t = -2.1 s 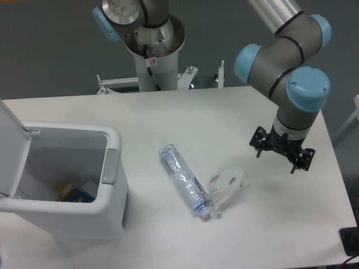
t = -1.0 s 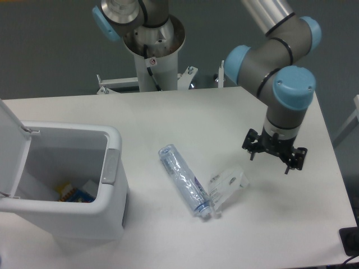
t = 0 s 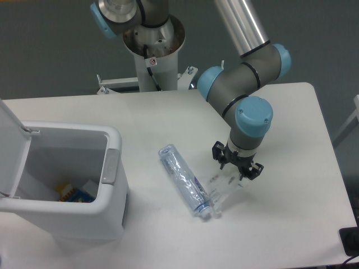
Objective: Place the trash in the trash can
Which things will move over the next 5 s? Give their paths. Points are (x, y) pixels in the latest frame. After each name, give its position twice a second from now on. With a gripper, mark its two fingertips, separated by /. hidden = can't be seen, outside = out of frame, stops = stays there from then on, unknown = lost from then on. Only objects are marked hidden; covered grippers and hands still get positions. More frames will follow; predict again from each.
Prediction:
white plastic wrapper: (227, 187) (232, 191) (228, 195) (208, 199) (162, 178) (117, 164) (86, 165) (82, 190) (78, 190) stops
gripper: (236, 175)/(226, 169) (238, 174)/(238, 174) (243, 180)/(243, 180) (215, 177)/(215, 177) (168, 153)/(168, 153) (111, 136)/(111, 136) (102, 149)/(67, 124) (158, 159)/(114, 138) (215, 182)/(174, 167) (239, 197)/(205, 191) (233, 195)/(202, 190)

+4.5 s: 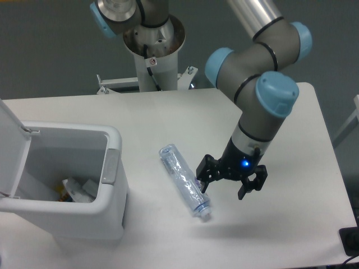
clear plastic bottle: (185, 181) (185, 181) (185, 181) (185, 181) hidden (196, 179) (205, 181) (205, 192) (164, 184) (106, 165) (56, 153)
gripper: (239, 197)/(205, 191) (233, 195)/(202, 190) (219, 199)/(188, 197) (212, 197)/(182, 198) (207, 196)/(187, 198) (205, 197)/(190, 199) (218, 203)/(201, 205) (218, 217)/(196, 214) (186, 204)/(160, 192) (91, 170)/(63, 150) (47, 164)/(19, 138)

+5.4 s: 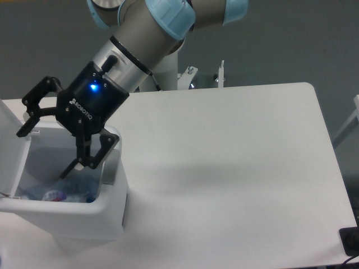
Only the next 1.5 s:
gripper: (60, 174)/(21, 136) (208, 180)/(167, 158) (269, 172)/(230, 162) (295, 167)/(260, 156)

